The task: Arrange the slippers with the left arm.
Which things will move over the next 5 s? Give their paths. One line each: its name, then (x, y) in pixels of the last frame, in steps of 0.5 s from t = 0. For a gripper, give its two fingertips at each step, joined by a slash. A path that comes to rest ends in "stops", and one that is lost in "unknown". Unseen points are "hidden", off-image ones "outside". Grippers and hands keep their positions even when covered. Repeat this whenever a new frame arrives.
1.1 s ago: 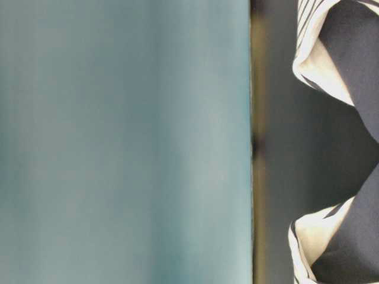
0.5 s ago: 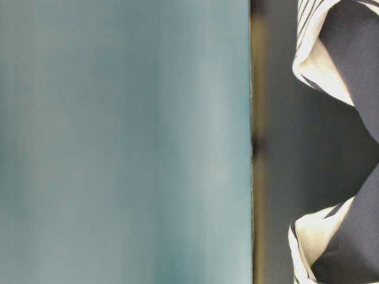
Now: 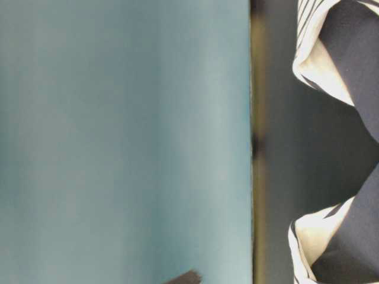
striped slipper with navy insole: (342, 244) (342, 244) (342, 243) (331, 237) (293, 235) (313, 205) (323, 195) (329, 197) (334, 199) stops
black robot gripper: (194, 272)/(200, 278) (265, 261)/(262, 257) (312, 256)/(303, 260) (300, 260)/(294, 261) (251, 223)/(247, 224) (269, 195)/(264, 196) (274, 167)/(260, 162) (271, 140)/(244, 126) (269, 111)/(231, 89) (321, 52)/(282, 36) (320, 31)/(302, 25)

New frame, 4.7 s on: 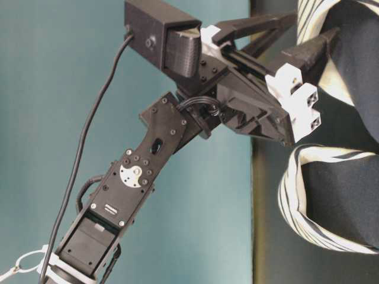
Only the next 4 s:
striped slipper with navy insole: (342, 53) (340, 59) (319, 77) (297, 96) (317, 95) (333, 93) stops
black robot gripper: (339, 30)/(301, 17) (310, 34)/(302, 30) (291, 67)/(285, 64) (272, 99)/(268, 98) (285, 96)/(280, 95) (292, 91)/(286, 90) (251, 79)/(243, 76) (176, 139)/(167, 130) (146, 215)/(136, 197)

